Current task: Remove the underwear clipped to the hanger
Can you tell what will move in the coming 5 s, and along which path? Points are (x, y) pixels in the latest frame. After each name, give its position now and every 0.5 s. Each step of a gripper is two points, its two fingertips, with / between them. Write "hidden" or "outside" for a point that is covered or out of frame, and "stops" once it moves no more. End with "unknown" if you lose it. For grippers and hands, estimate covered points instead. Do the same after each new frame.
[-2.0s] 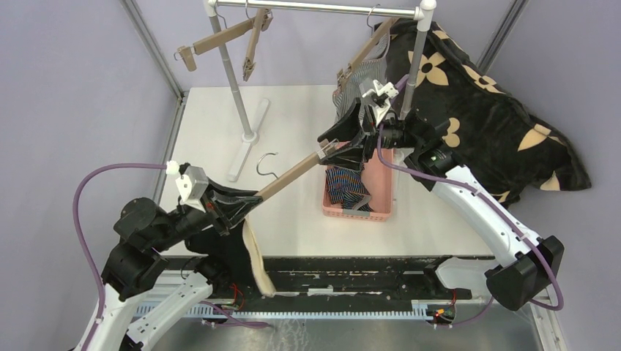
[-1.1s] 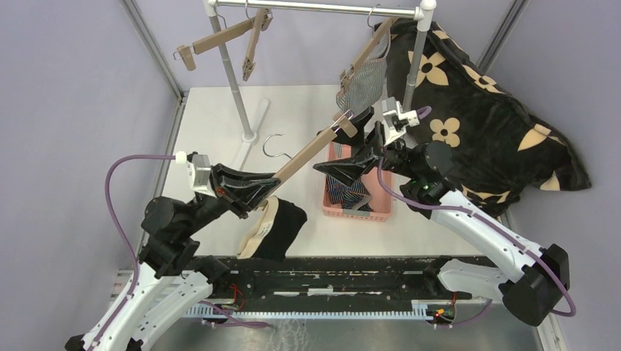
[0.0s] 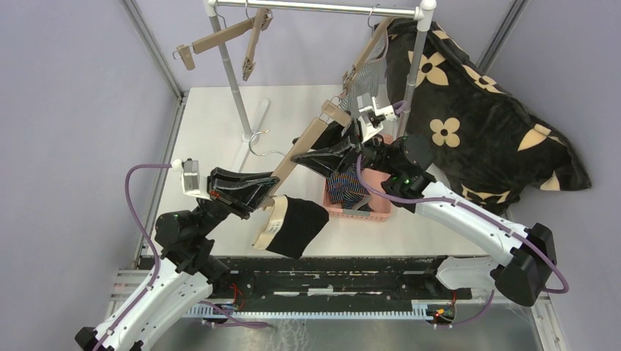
wooden clip hanger: (301, 149) (298, 147) (296, 145) (294, 144) (294, 144) (294, 145) (300, 146) (301, 142) (295, 137) stops
black underwear with beige waistband: (292, 226) (291, 224) (288, 221) (288, 220) (290, 220) (290, 220) (292, 214) (292, 210) (293, 225) (296, 240) (296, 240)
robot's left gripper: (277, 172)/(278, 174) (277, 171)/(277, 173) (275, 168)/(275, 170) (275, 168)/(276, 170) (274, 168)/(275, 170) (274, 169)/(275, 171) (270, 167)/(277, 185) (273, 174)/(278, 189) (268, 172)/(269, 174) (254, 152)/(264, 165) (274, 154)/(282, 165)
robot's right gripper: (292, 157)/(293, 141) (288, 155)/(288, 141) (283, 147)/(283, 147) (283, 147)/(283, 146) (279, 151)/(279, 142) (277, 150)/(277, 148) (287, 148)/(287, 145) (287, 143)/(287, 140) (286, 134)/(286, 131) (276, 135)/(277, 133) (277, 138)/(277, 136)

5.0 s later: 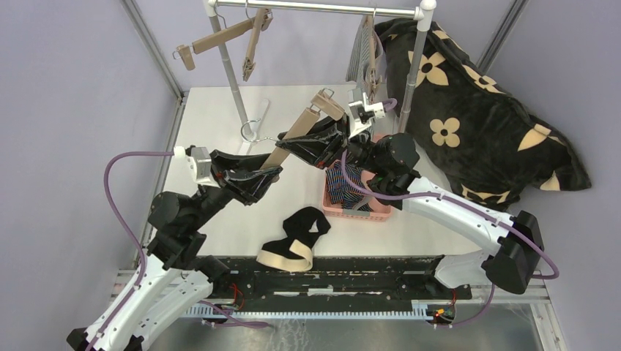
wooden clip hanger: (294, 136) (298, 138) (298, 135) (273, 121) (263, 98) (282, 74) (282, 60) (276, 49) (278, 42) stops
black underwear with beige waistband: (296, 240) (296, 240) (296, 240) (296, 240) (296, 241) (294, 242) (290, 245) (298, 226) (326, 193) (358, 175) (368, 178)
grey striped underwear: (367, 73) (366, 75) (366, 76) (365, 79) (365, 83) stops
robot's left gripper: (275, 155)/(282, 165) (282, 164)/(284, 169) (289, 167)/(290, 169) (262, 149)/(264, 150) (259, 133)/(261, 134) (270, 91)/(272, 91) (272, 83)/(274, 83) (271, 69)/(273, 69) (271, 60)/(273, 61) (275, 58)/(277, 59) (271, 63)/(273, 63)
robot's right gripper: (278, 139)/(278, 136) (283, 143)/(283, 140) (288, 144)/(288, 139) (301, 166)/(309, 141) (293, 225)/(302, 203) (297, 259)/(308, 235) (286, 262)/(297, 241) (298, 239)/(298, 239) (349, 179)/(349, 179) (368, 172)/(368, 172) (374, 173)/(374, 173)

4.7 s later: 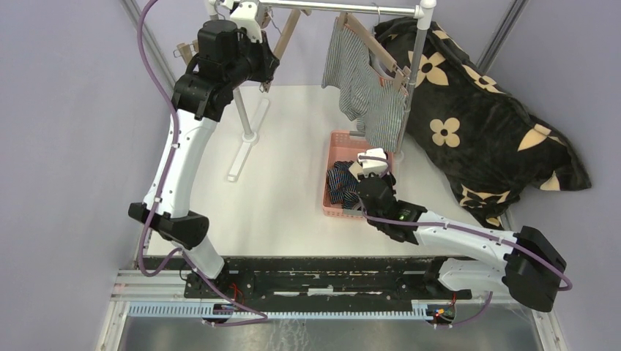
wooden clip hanger: (282, 42) (274, 38) (277, 34) (275, 29) (273, 34) (271, 37) (271, 37) (271, 40) stops
robot's left gripper: (276, 61)/(278, 61) (267, 58)/(269, 58) (275, 43)/(277, 43) (272, 42)/(274, 42) (270, 46)/(273, 46) (264, 48)/(267, 48) (253, 55)/(258, 55) (223, 46)/(229, 46) (314, 50)/(318, 51) (356, 53)/(369, 59) (374, 49)/(389, 55)
robot's right gripper: (377, 170)/(377, 170) (368, 180)/(368, 180) (363, 182)/(363, 182) (361, 180)/(361, 180) (353, 182)/(368, 178) (350, 171)/(374, 166) (360, 161)/(387, 157) (363, 160)/(392, 156) (365, 162)/(394, 158) (362, 171)/(391, 165) (345, 185)/(373, 174)

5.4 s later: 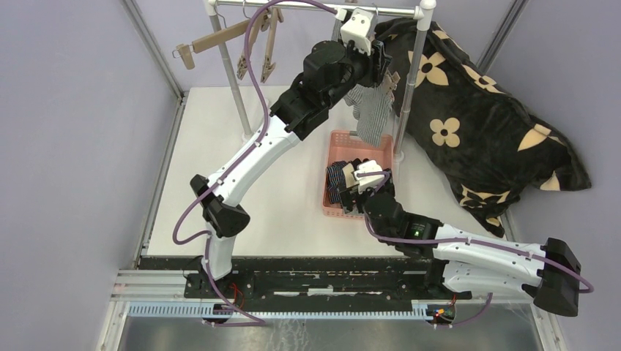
wooden clip hanger: (373, 48) (369, 47) (365, 44) (356, 40) (350, 40) (330, 59) (306, 83) (275, 107) (250, 146) (263, 178) (267, 187)
grey striped underwear: (366, 80) (358, 75) (350, 68) (345, 65) (347, 67) (328, 89) (301, 118) (274, 144) (259, 173) (268, 204) (275, 212)
robot's left gripper: (376, 52)/(391, 57) (368, 51)/(384, 55) (358, 51)/(374, 54) (346, 56)/(356, 57) (346, 58)/(346, 58) (331, 51)/(331, 51) (301, 84)/(301, 84) (262, 140)/(262, 140) (223, 177)/(223, 177) (241, 208)/(241, 208) (240, 215)/(240, 215)
robot's right gripper: (343, 186)/(371, 175) (343, 187)/(371, 175) (345, 187)/(373, 175) (345, 187)/(373, 175) (343, 189)/(370, 177) (341, 189)/(368, 178) (340, 182)/(369, 170) (344, 156)/(375, 144) (314, 151)/(337, 128) (304, 162)/(314, 128) (311, 179)/(309, 144)

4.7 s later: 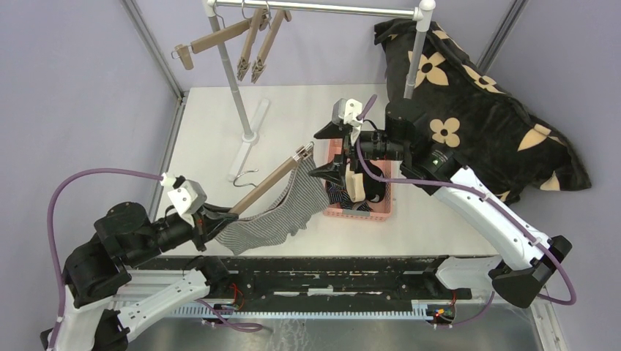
wooden clip hanger: (265, 185) (270, 188) (278, 187) (278, 173) (298, 141) (310, 133) (294, 135) (307, 138) (325, 133) (327, 130) (332, 133)
grey striped underwear: (278, 210) (276, 214) (277, 222) (239, 251) (288, 216) (300, 207) (292, 214) (307, 215) (317, 213) (319, 211) (323, 213)
robot's left gripper: (238, 213)/(238, 213) (244, 214)/(244, 214) (250, 214)/(250, 214) (252, 200)/(252, 200) (275, 170)/(275, 170) (291, 163)/(291, 163) (279, 171)/(279, 171) (293, 171)/(293, 171) (308, 168)/(308, 168) (312, 164)/(312, 164) (316, 164)/(316, 164)
robot's right gripper: (309, 171)/(314, 137) (312, 182)/(308, 148) (312, 167)/(311, 163) (311, 172)/(312, 137) (305, 151)/(320, 126) (316, 134)/(330, 106) (318, 124)/(324, 98) (323, 128)/(322, 103) (323, 125)/(322, 110) (323, 125)/(321, 113) (326, 123)/(326, 122)

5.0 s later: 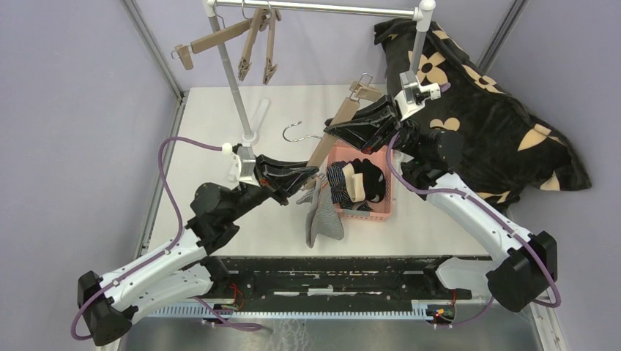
wooden clip hanger: (333, 133) (334, 134) (333, 134) (333, 134) (333, 132) (332, 133) (332, 133) (333, 134) (327, 126) (306, 99) (302, 83)
grey striped underwear: (323, 213) (323, 213) (324, 213) (324, 213) (322, 223) (325, 228) stops
robot's left gripper: (316, 164)/(316, 164) (305, 159)/(312, 170) (299, 171)/(308, 185) (308, 173)/(316, 186) (312, 179)/(312, 179) (303, 164)/(311, 176) (315, 161)/(321, 171) (322, 161)/(325, 166) (325, 166)/(325, 166) (292, 128)/(292, 128) (280, 104)/(280, 104)
robot's right gripper: (327, 123)/(327, 122) (327, 126)/(327, 124) (328, 125)/(328, 124) (328, 126)/(328, 124) (327, 127)/(327, 125) (327, 126)/(327, 124) (327, 126)/(327, 124) (327, 126)/(327, 124) (331, 133)/(332, 124) (320, 168)/(326, 157) (333, 235)/(341, 223)

